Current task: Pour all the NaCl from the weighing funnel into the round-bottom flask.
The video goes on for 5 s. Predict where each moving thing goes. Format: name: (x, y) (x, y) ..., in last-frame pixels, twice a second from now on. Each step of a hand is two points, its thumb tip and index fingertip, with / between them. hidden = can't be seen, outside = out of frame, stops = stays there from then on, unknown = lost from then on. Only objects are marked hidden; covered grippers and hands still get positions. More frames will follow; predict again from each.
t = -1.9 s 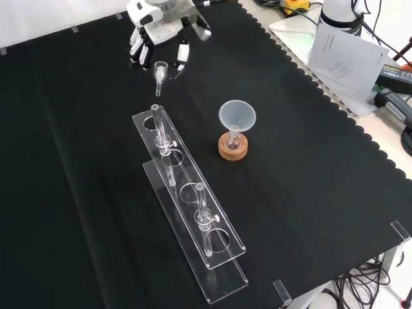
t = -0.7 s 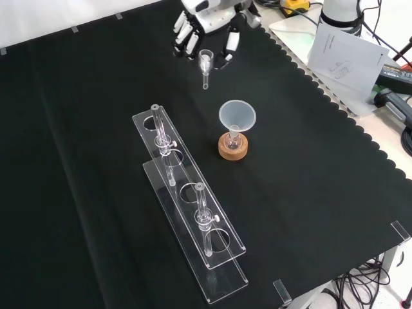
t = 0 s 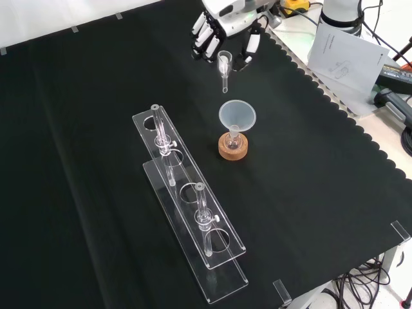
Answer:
glass weighing funnel: (225, 68) (231, 71) (234, 72) stops
five-fingered robot hand: (236, 69)/(211, 61) (242, 72)/(218, 65) (245, 73)/(221, 67) (247, 74)/(222, 69) (247, 74)/(222, 68) (246, 73)/(221, 68) (247, 75)/(221, 70) stops

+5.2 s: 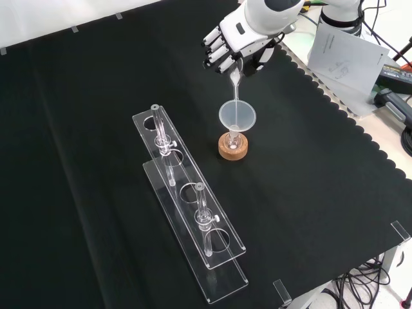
glass weighing funnel: (236, 75) (236, 76) (237, 76) (237, 77) (238, 77) (243, 74) (239, 64) (228, 68) (240, 79) stops
five-fingered robot hand: (246, 74)/(221, 72) (246, 74)/(222, 73) (247, 75)/(222, 74) (248, 74)/(223, 74) (248, 73)/(224, 73) (254, 70)/(229, 71) (250, 60)/(225, 58) (239, 63)/(214, 62) (250, 72)/(228, 73) stops

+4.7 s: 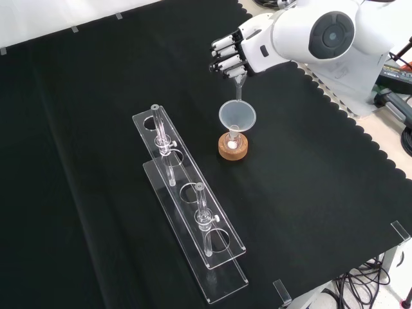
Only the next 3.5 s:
glass weighing funnel: (239, 79) (239, 78) (239, 78) (241, 80) (240, 78) (235, 74) (228, 61) (219, 46)
five-fingered robot hand: (249, 71)/(227, 76) (249, 70)/(227, 76) (249, 70)/(228, 76) (251, 70)/(231, 80) (250, 69)/(230, 78) (246, 68)/(222, 70) (239, 59)/(214, 55) (231, 48)/(204, 39)

